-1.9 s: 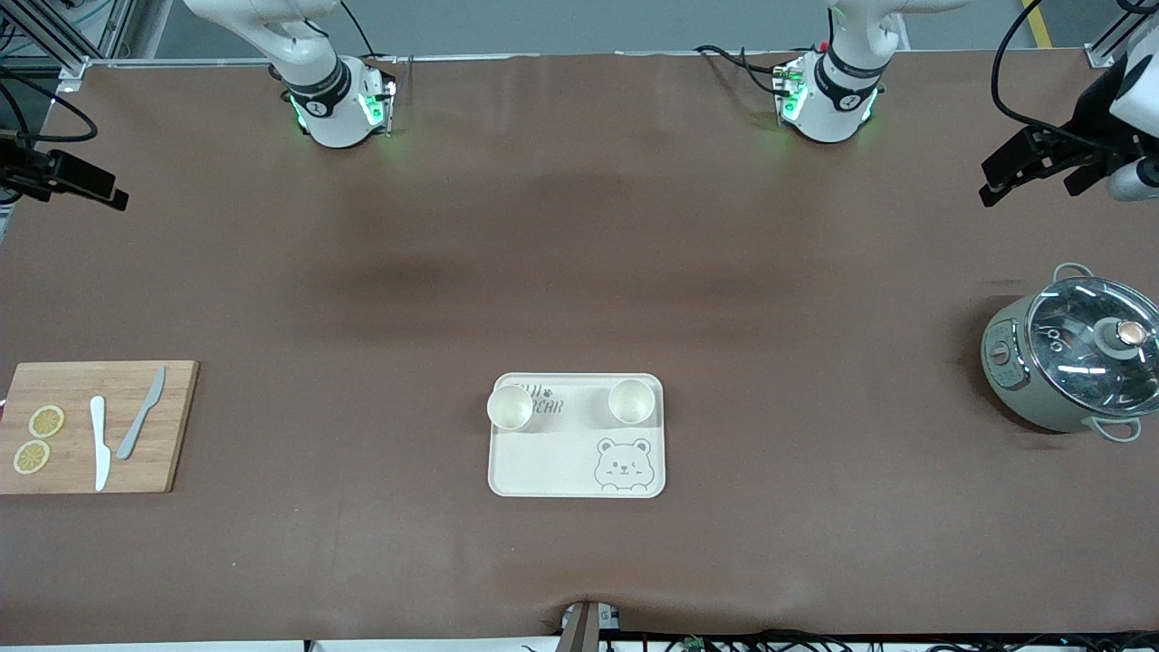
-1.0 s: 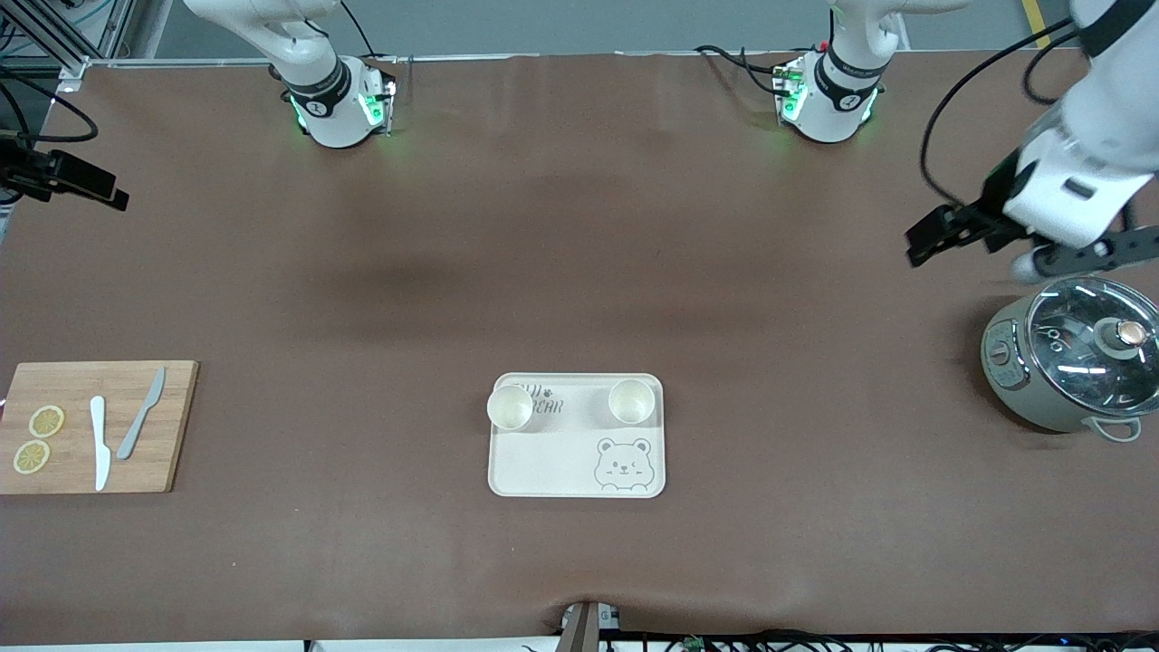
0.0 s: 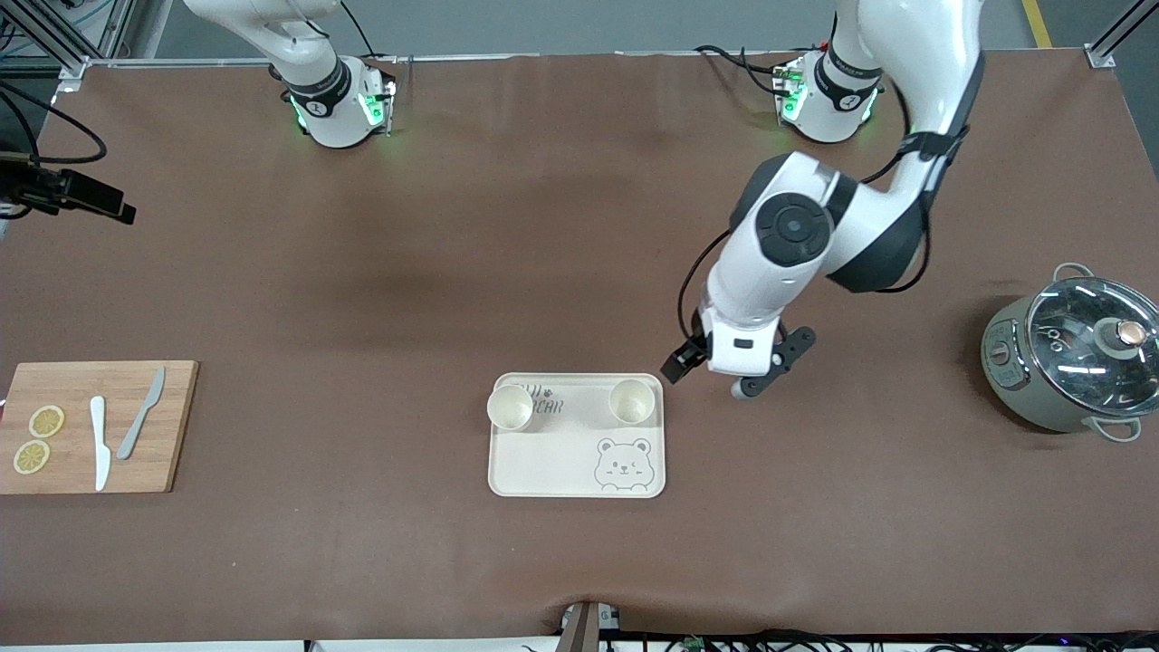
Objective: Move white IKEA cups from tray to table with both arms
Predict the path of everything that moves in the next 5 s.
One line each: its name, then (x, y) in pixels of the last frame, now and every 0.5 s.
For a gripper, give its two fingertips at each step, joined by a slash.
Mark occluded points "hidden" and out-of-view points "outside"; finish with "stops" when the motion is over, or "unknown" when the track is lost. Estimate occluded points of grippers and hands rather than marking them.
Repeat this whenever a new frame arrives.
white cup: (511, 407) (511, 407) (511, 407) (511, 407) (511, 407) (511, 407) (511, 407) (511, 407) (507, 412) (475, 409) (410, 385)
white cup: (630, 402) (630, 402) (630, 402) (630, 402) (632, 411) (748, 413) (817, 400) (850, 388) (836, 380) stops
robot's left gripper: (676, 374)/(717, 339) (643, 394)/(673, 357) (635, 399)/(656, 374) (633, 397)/(639, 390) (644, 403)/(645, 402) (762, 402)/(763, 401) (851, 388)/(852, 386) (861, 377)/(862, 376) (835, 368)/(836, 367) (846, 367)/(850, 360) (851, 380)/(870, 345)
robot's right gripper: (62, 208)/(131, 216) (89, 250)/(150, 263) (113, 292)/(171, 303) (187, 310)/(240, 316) (274, 333)/(326, 333) (374, 349)/(418, 365) (452, 369)/(491, 394) (479, 388)/(509, 412) (494, 400)/(497, 403) (473, 394)/(474, 395) (390, 376)/(392, 376)

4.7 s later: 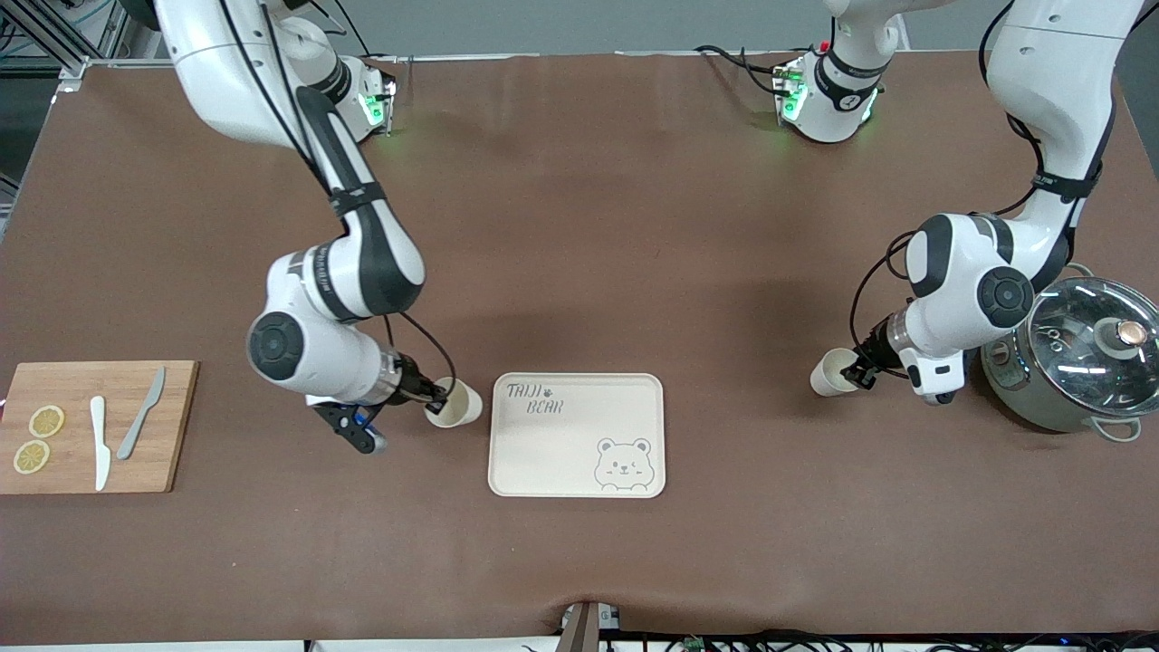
white cup: (455, 404) (377, 370) (299, 337) (266, 324) stops
robot's left gripper: (846, 374)/(856, 355) (866, 368)/(890, 326) (900, 344)/(929, 296) (925, 330)/(956, 280) (929, 316)/(973, 276) (930, 310)/(986, 283) (935, 299)/(1001, 288) (929, 285)/(1004, 282) (958, 282)/(1037, 279) (975, 274)/(1056, 269) (990, 252)/(1073, 252)
robot's right gripper: (440, 392)/(441, 392) (336, 363)/(337, 364) (253, 332)/(255, 331) (247, 328)/(248, 328) (247, 327)/(249, 326) (236, 316)/(263, 312) (162, 341)/(212, 327) (60, 350)/(125, 343) (26, 245)/(91, 233) (63, 225)/(134, 204) (75, 203)/(146, 182)

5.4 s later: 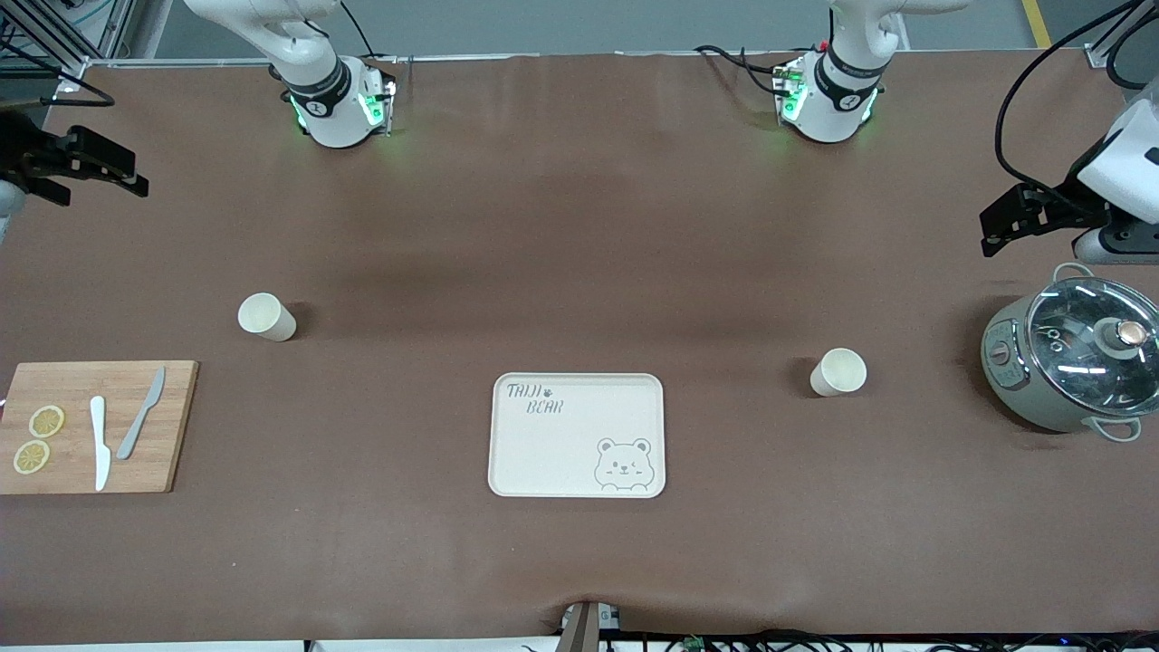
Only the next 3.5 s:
robot's left gripper: (988, 251)/(1071, 252) (975, 245)/(1057, 248) (969, 233)/(1050, 236) (971, 231)/(1052, 234) (976, 210)/(1059, 213) (980, 210)/(1063, 213) (986, 213)/(1069, 215) (993, 212)/(1077, 214)

